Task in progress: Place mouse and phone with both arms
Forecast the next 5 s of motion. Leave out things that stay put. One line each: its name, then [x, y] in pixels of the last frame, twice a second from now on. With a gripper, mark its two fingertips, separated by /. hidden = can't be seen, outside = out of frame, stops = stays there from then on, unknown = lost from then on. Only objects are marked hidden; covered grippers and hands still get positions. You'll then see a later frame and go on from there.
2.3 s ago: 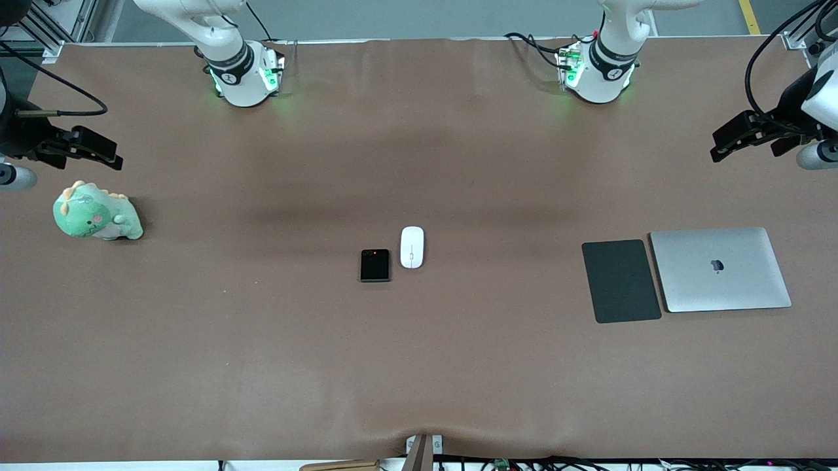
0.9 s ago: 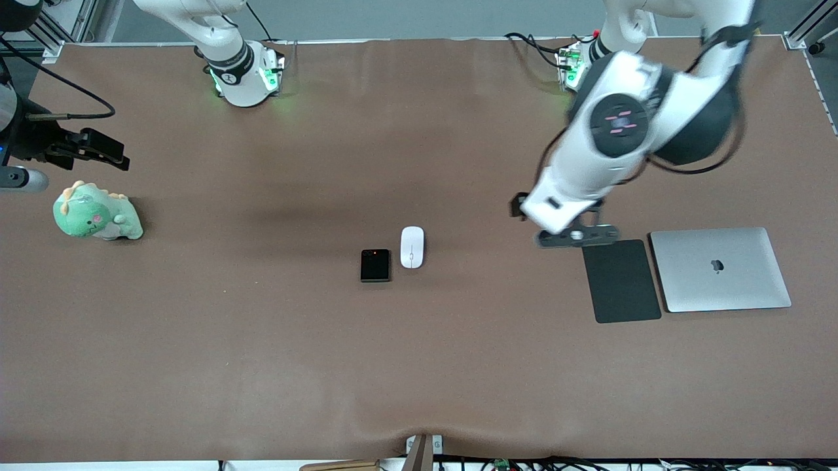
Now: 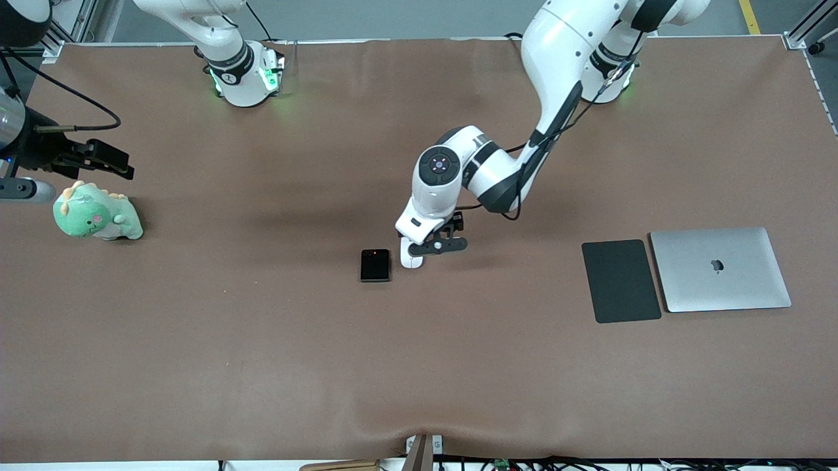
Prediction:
white computer mouse: [412, 247] [412, 247] [412, 247] [412, 247] hidden hidden [637, 286] [646, 283] [629, 282] [622, 283] [622, 283]
small black phone: [376, 266] [376, 266] [376, 266] [376, 266] [376, 266] [376, 266] [376, 266] [376, 266] [376, 266] [368, 267] [344, 269]
robot's left gripper: [411, 237]/[445, 233] [395, 244]/[428, 242] [398, 246]/[424, 245] [406, 252]/[427, 252] [446, 274]/[471, 274] [552, 297]/[580, 298] [637, 292]/[665, 293] [634, 289]/[659, 288] [614, 284]/[637, 284] stops
robot's right gripper: [81, 175]/[131, 175] [94, 216]/[142, 217] [126, 244]/[173, 241] [191, 249]/[236, 247] [263, 268]/[304, 263] [309, 278]/[346, 275] [340, 274]/[374, 271] [352, 274]/[386, 270] [360, 278]/[393, 275] stops

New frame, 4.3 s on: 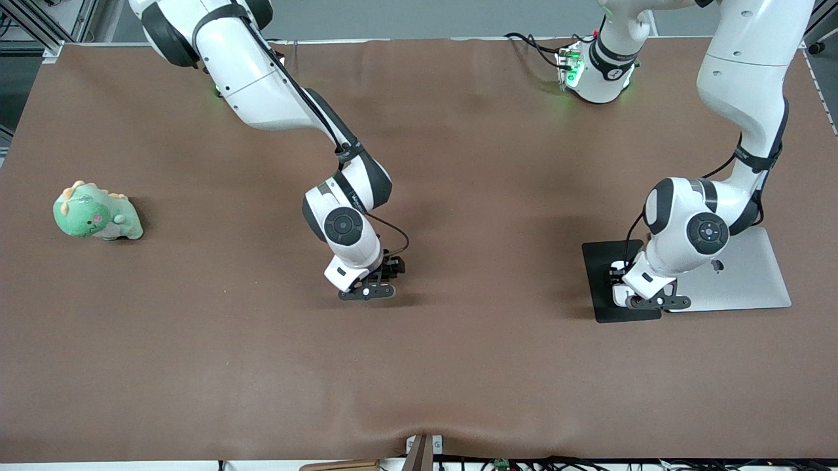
small black phone: [376, 266] [352, 269] [328, 271] [283, 268] [200, 254] [163, 251] stops
robot's left gripper: [610, 284]/[633, 284] [610, 283]/[632, 283] [609, 291]/[644, 290] [652, 285]/[695, 283] [698, 275]/[747, 271] [732, 238]/[787, 232] [741, 210]/[799, 203] [745, 182]/[806, 175] [738, 172]/[797, 166] [735, 171]/[794, 166] [732, 159]/[792, 154]
robot's right gripper: [361, 277]/[394, 274] [362, 273]/[392, 271] [351, 276]/[380, 276] [267, 280]/[299, 281] [174, 263]/[205, 261] [149, 261]/[178, 261] [145, 261]/[171, 260] [145, 256]/[170, 255] [135, 260]/[167, 259] [142, 282]/[176, 278] [138, 266]/[176, 265]

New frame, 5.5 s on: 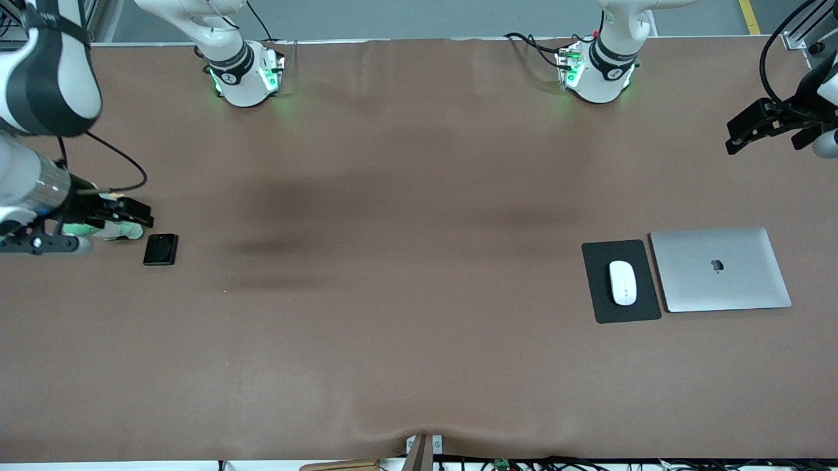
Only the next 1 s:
robot's left gripper: [730, 150]/[791, 145] [712, 151]/[770, 148] [714, 146]/[772, 142]
robot's right gripper: [106, 224]/[150, 224] [65, 190]/[113, 190] [56, 181]/[106, 181]

